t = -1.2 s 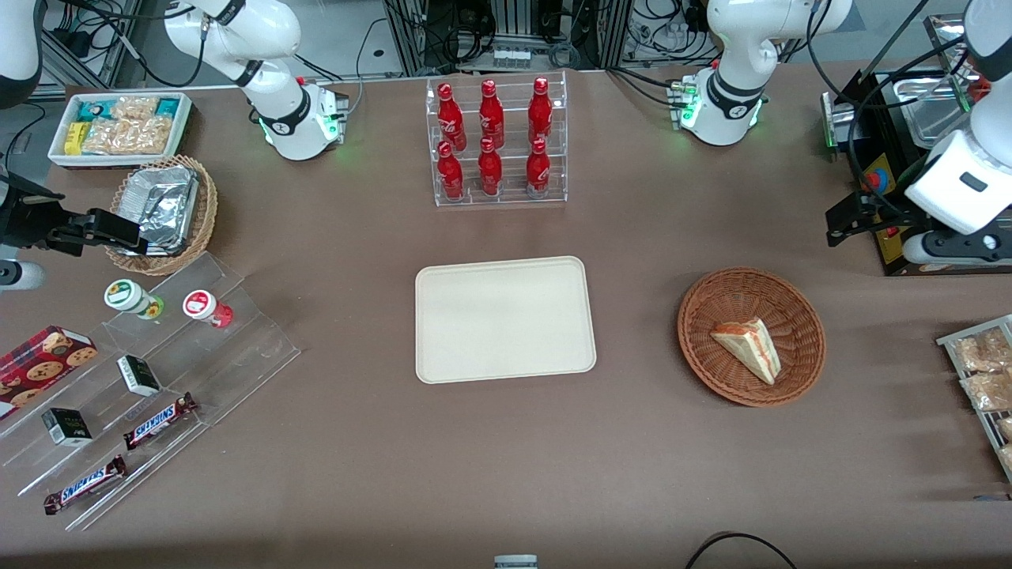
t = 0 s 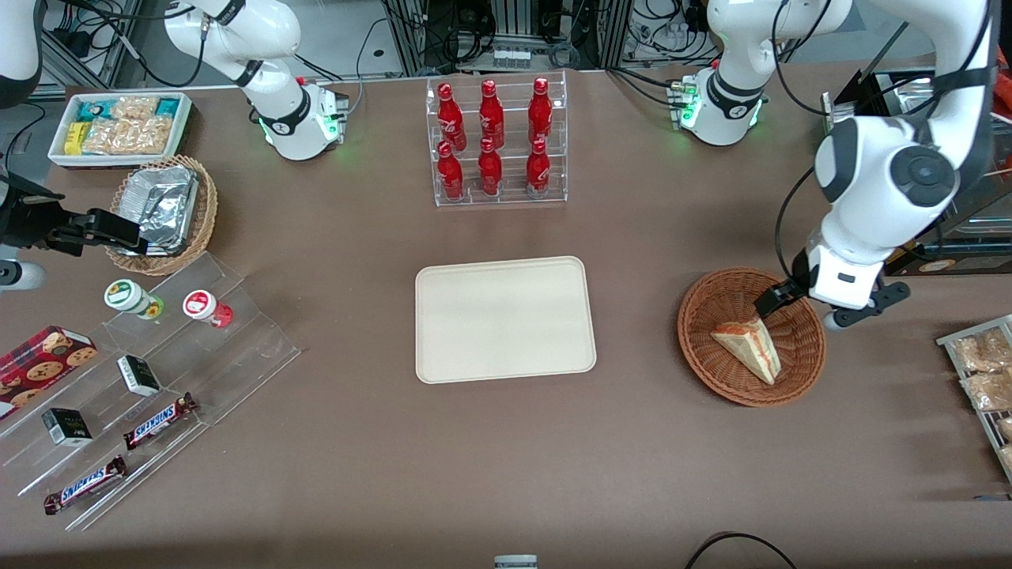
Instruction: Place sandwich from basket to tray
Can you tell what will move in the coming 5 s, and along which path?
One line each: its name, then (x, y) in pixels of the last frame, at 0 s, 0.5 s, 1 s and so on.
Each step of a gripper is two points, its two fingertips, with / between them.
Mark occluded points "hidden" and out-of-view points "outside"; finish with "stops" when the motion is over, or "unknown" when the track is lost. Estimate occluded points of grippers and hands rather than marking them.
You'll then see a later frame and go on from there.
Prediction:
triangular sandwich: (749, 346) (749, 346) (749, 346) (749, 346) (754, 347) (722, 333) (642, 319) (541, 317) (506, 322) stops
gripper: (764, 313)/(805, 293) (747, 323)/(781, 299) (738, 336)/(768, 310) (737, 339)/(764, 315) (748, 338)/(757, 330) (750, 316)/(756, 312) (630, 279)/(638, 277) (530, 285)/(537, 284) (503, 292)/(509, 292) (498, 295)/(505, 294) (491, 296)/(517, 293)

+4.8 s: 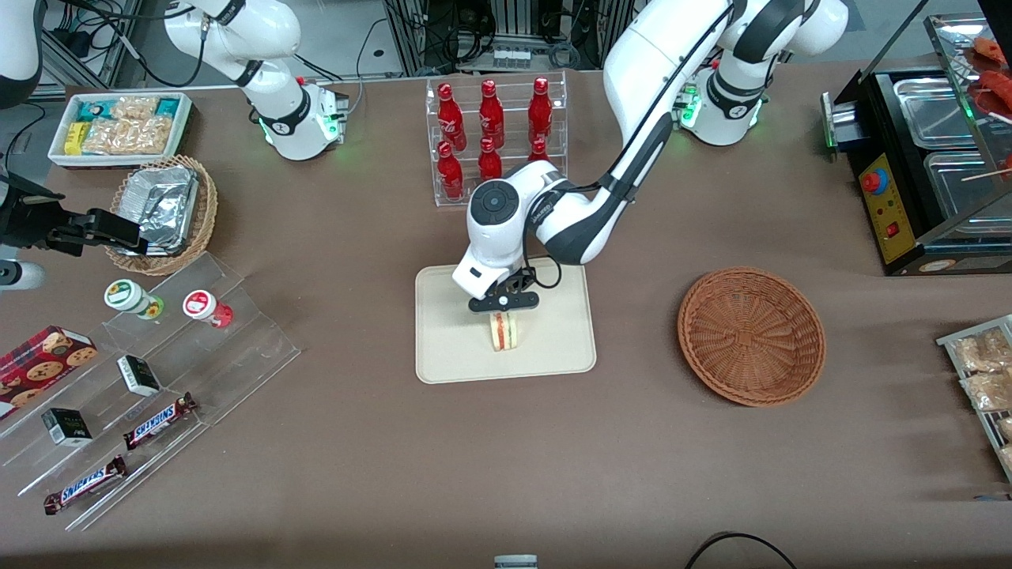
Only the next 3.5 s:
gripper: (496, 296)/(508, 294) (494, 290)/(539, 282) (613, 265)/(668, 248) (758, 251)/(820, 241) (820, 239)/(884, 236) (800, 238)/(863, 238) (801, 239)/(863, 240) (817, 216)/(882, 216)

